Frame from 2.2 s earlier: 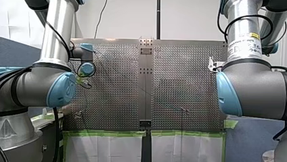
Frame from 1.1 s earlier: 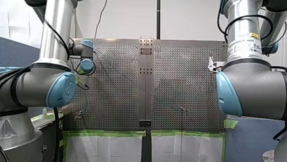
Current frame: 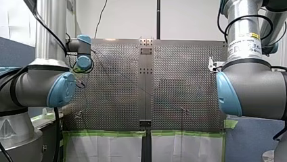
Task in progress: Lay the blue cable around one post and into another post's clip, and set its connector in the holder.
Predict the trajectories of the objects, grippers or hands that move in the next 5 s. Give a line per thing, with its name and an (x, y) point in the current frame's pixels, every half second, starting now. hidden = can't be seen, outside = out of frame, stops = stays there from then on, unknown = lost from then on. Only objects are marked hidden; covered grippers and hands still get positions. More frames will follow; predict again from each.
robot's left gripper: (88, 66) (86, 56) (84, 37) (85, 42) (86, 44) (86, 46) (87, 46) (87, 46) (87, 46) (88, 46) (92, 48)

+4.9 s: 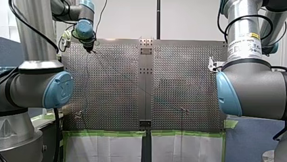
robot's left gripper: (90, 47) (104, 61) (109, 81) (113, 101) (121, 104) (121, 98) (123, 98) (124, 92) (121, 89) (120, 88) (119, 92)

